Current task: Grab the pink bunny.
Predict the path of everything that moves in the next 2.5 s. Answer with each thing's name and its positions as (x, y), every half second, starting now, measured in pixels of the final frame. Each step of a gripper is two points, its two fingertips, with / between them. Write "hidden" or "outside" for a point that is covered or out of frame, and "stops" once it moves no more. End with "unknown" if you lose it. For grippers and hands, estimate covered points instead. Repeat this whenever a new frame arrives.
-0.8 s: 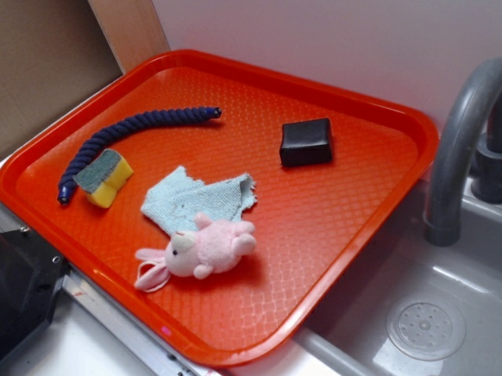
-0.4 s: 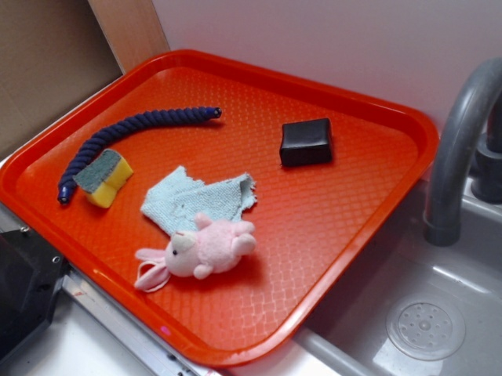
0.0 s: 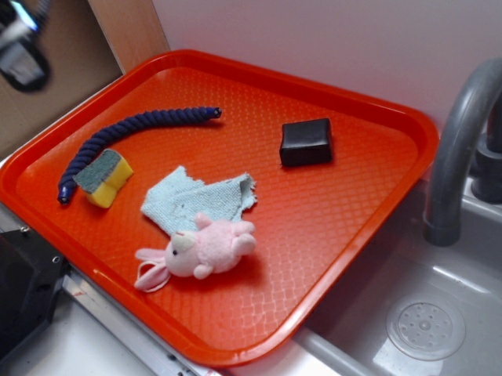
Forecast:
robot's right gripper: (37, 34)/(47, 67) (181, 122)/(172, 175) (213, 183)/(203, 239) (230, 227)/(214, 284) (232, 238)/(218, 284) (217, 218)/(205, 259)

